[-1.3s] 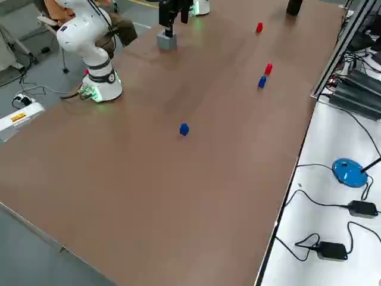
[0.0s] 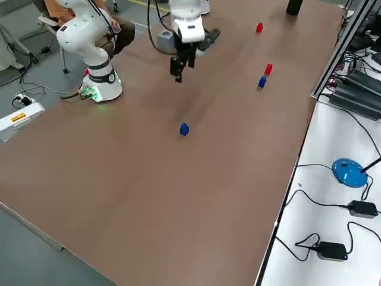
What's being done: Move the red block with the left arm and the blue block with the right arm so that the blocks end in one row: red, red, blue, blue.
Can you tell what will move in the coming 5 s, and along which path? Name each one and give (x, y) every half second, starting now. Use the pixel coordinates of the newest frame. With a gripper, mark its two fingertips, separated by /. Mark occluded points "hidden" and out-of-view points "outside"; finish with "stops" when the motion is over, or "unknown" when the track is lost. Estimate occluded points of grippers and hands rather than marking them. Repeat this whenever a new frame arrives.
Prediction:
blue block: (185, 129) (185, 129) (185, 129) (185, 129) (185, 129) (185, 129) (185, 129) (185, 129) (186, 130) (187, 130) (195, 127)
left gripper: (179, 82)/(191, 67) (179, 98)/(191, 85) (180, 115)/(190, 102) (180, 131)/(189, 120) (181, 132)/(189, 122) (181, 132)/(188, 124) (182, 131)/(187, 125) (183, 130)/(187, 125) (184, 130)/(188, 125) (185, 129)/(189, 125) (193, 127)/(196, 123)
right gripper: outside outside outside outside outside (274, 11)/(280, 6) (269, 17)/(274, 11) (263, 21)/(268, 16) (261, 23)/(266, 18) (259, 25)/(263, 20) (259, 26)/(261, 21)

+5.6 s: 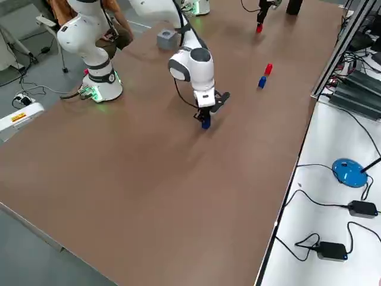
blue block: (206, 123) (214, 118) (222, 113) (229, 111) (234, 107) (239, 104) (244, 100) (248, 98) (251, 96) stops
red block: (260, 27) (261, 28) (263, 29) (264, 36) (266, 42) (267, 48) (269, 54) (272, 56) stops
left gripper: (204, 123)/(208, 119) (212, 118)/(216, 114) (220, 113)/(224, 109) (228, 110)/(231, 107) (233, 107)/(237, 103) (238, 103)/(242, 100) (243, 99)/(246, 96) (247, 97)/(250, 94) (250, 95)/(253, 92) (251, 94)/(254, 91) (251, 92)/(255, 87)
right gripper: (259, 26)/(261, 23) (261, 26)/(263, 23) (262, 27)/(265, 25) (264, 34)/(266, 31) (265, 40)/(268, 37) (267, 46)/(269, 43) (268, 52)/(271, 49) (271, 54)/(273, 51) (273, 56)/(276, 53) stops

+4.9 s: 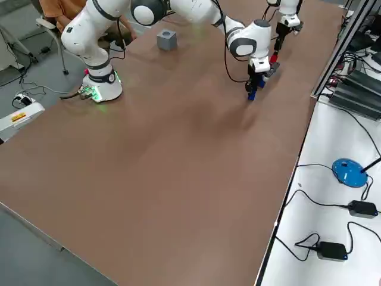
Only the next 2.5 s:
left gripper: (251, 94)/(254, 90) (252, 84)/(258, 77) (253, 74)/(263, 65) (227, 52)/(243, 42) (198, 44)/(215, 32) (183, 48)/(199, 34)

